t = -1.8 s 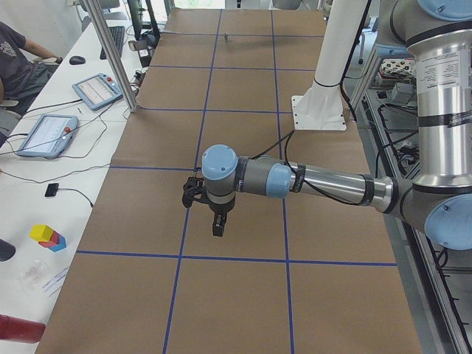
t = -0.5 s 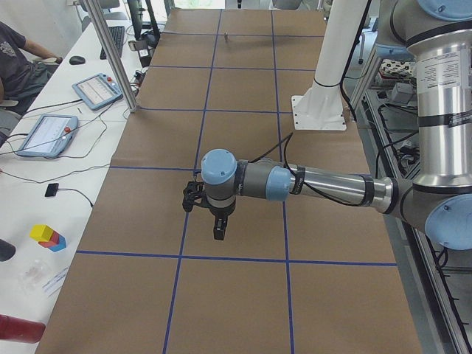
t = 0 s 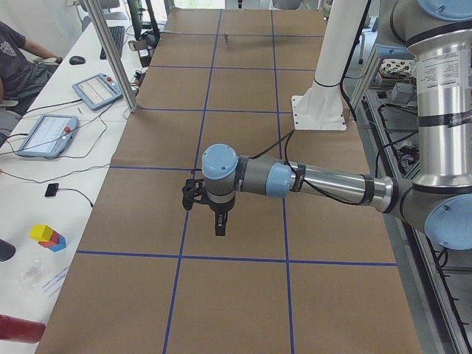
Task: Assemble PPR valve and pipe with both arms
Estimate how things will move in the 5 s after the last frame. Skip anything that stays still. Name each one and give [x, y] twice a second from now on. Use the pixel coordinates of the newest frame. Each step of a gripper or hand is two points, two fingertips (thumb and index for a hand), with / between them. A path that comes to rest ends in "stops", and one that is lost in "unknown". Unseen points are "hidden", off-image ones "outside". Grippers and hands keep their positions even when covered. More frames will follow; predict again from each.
robot's left gripper: [221, 232]/[224, 206] [220, 226]/[223, 201] [220, 223]/[223, 198] [221, 224]/[223, 198] [220, 222]/[224, 197] [218, 214]/[223, 190] [212, 186]/[219, 164] [213, 171]/[219, 153] [207, 170]/[214, 154] [204, 176]/[212, 161] [204, 180]/[211, 165]

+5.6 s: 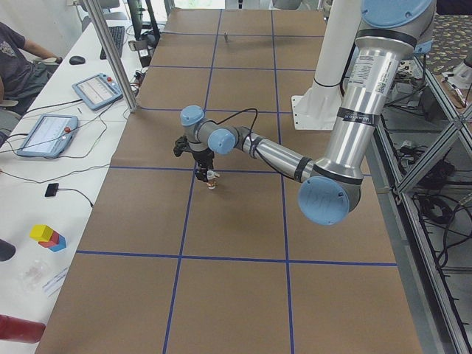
white and brass PPR valve: [212, 179] [212, 179] [212, 176] [212, 145] [212, 119] [215, 111] [217, 103] [219, 102] stops
robot's left gripper: [206, 182]/[211, 170] [207, 183]/[212, 172] [210, 178]/[212, 172] [207, 149]/[209, 143] [210, 115]/[211, 109] [212, 100]/[213, 95] [216, 99]/[217, 95] [218, 100]/[219, 96] [220, 102]/[220, 97] stops

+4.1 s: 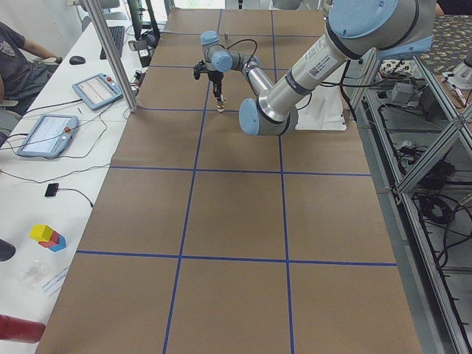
robot's left gripper: [220, 102]/[220, 97] [221, 102]/[221, 98] [222, 102]/[223, 98] [221, 102]/[223, 92] [221, 104]/[223, 92] [221, 119]/[226, 106] [219, 126]/[224, 112] stops
robot's right gripper: [240, 8]/[240, 2] [240, 8]/[240, 2] [240, 8]/[240, 2] [240, 8]/[240, 2] [240, 12]/[239, 6] [236, 19]/[235, 13] [227, 26]/[227, 19] [221, 30]/[224, 24] [221, 33]/[225, 27] [222, 35]/[226, 30] [223, 36]/[226, 31]

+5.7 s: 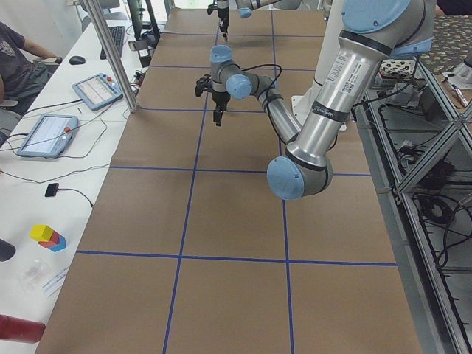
short grey pipe fitting: [226, 36] [220, 44] [215, 51] [215, 60] [220, 69] [225, 78] hidden hidden hidden hidden hidden
robot's left gripper: [219, 126]/[224, 112] [215, 127]/[220, 113] [211, 136]/[217, 122] [206, 147]/[214, 132] [204, 152]/[213, 137] stops
robot's right gripper: [224, 36]/[225, 33] [213, 35]/[215, 33] [208, 49]/[210, 47] [215, 66]/[218, 64] [224, 78]/[226, 76] [226, 81]/[227, 78] [222, 85]/[223, 82] [221, 86]/[222, 83] stops

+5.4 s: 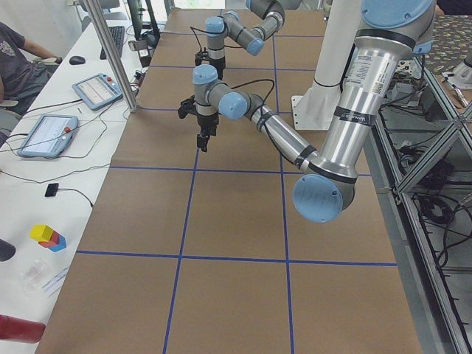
human hand: [58, 62]/[63, 60] [43, 56]/[50, 57] [27, 50]/[38, 53] [38, 52]/[46, 54] [61, 57]/[63, 58] [54, 58]/[52, 59] [46, 60]/[41, 59] [43, 60]/[35, 60] stops

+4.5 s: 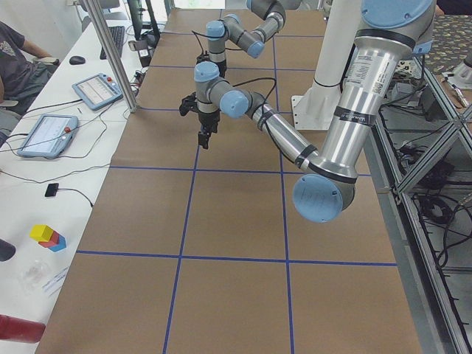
robot's left gripper: [206, 148]/[214, 134] [207, 146]/[216, 131] [209, 151]/[218, 136] [201, 173]/[213, 157] [191, 205]/[205, 186] [194, 220]/[206, 199] [198, 230]/[209, 208] [200, 234]/[211, 211] [205, 237]/[216, 214] [205, 239]/[214, 214] [202, 240]/[210, 214]
robot's right gripper: [219, 94]/[221, 86] [218, 89]/[221, 79] [224, 61]/[226, 53] [225, 31]/[225, 24] [229, 12]/[228, 5] [230, 9]/[229, 3] stops

